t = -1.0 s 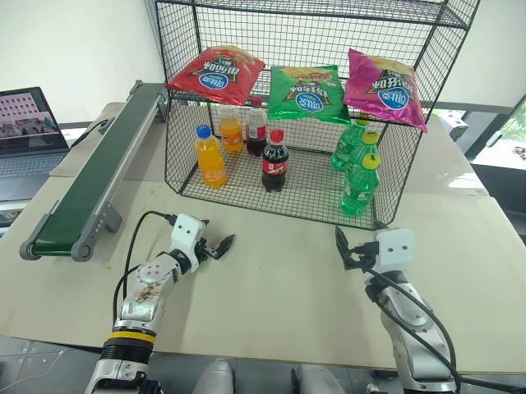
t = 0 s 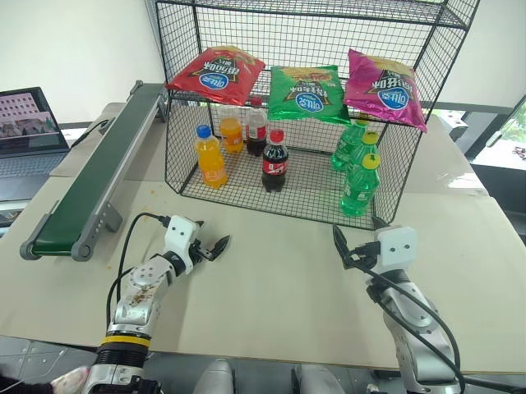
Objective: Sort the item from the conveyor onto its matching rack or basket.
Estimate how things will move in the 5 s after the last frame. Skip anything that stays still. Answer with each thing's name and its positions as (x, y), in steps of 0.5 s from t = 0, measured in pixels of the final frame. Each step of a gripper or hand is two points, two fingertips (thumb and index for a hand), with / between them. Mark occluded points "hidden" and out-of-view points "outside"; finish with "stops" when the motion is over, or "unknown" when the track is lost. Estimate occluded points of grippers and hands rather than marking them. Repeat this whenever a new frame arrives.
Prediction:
green chip bag: (307, 94) (307, 94) (211, 78) (96, 77) (132, 104) (115, 127) (104, 147) (90, 172) (72, 201) (54, 232) (55, 232)
left gripper: (204, 222)/(230, 236) (204, 220)/(229, 234) (205, 217)/(231, 231) (203, 217)/(229, 232) (197, 223)/(223, 237) (136, 240)/(155, 248) (35, 251)/(48, 262) (8, 245)/(30, 272) (17, 243)/(37, 268) (22, 253)/(35, 270) (45, 230)/(49, 238)
right gripper: (334, 224)/(372, 216) (334, 224)/(372, 216) (334, 223)/(372, 215) (332, 223)/(371, 215) (326, 221)/(364, 210) (299, 221)/(328, 197) (259, 232)/(273, 190) (246, 244)/(250, 192) (245, 247)/(245, 193) (243, 245)/(245, 191) (245, 231)/(252, 183)
human hand: outside (220, 59)/(243, 89) (200, 62)/(200, 77) (80, 55)/(78, 70) (96, 113)/(101, 123) (54, 138)/(58, 149) outside outside outside outside outside

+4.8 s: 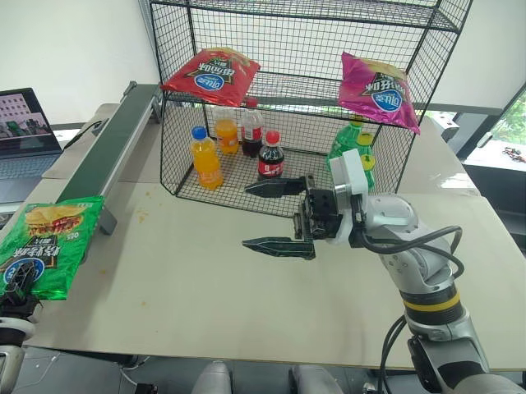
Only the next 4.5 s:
green chip bag: (46, 248) (69, 208) (185, 136) (300, 65) (291, 85) (281, 88) (291, 86) (303, 84) (295, 90) (296, 92)
left gripper: (29, 263)/(33, 269) (70, 182)/(72, 190) (188, 112)/(189, 120) (306, 43)/(307, 50) (291, 69)/(293, 76) (282, 74)/(284, 82) (292, 71)/(294, 78) (330, 59)/(318, 88) (303, 103)/(296, 119) (211, 189)/(230, 202)
right gripper: (242, 242)/(244, 190) (249, 215)/(264, 174) (288, 182)/(323, 151) (328, 149)/(383, 129) (326, 142)/(382, 121) (325, 137)/(380, 116) (326, 136)/(381, 117) (324, 141)/(376, 123) (314, 145)/(364, 127) (314, 217)/(350, 199)

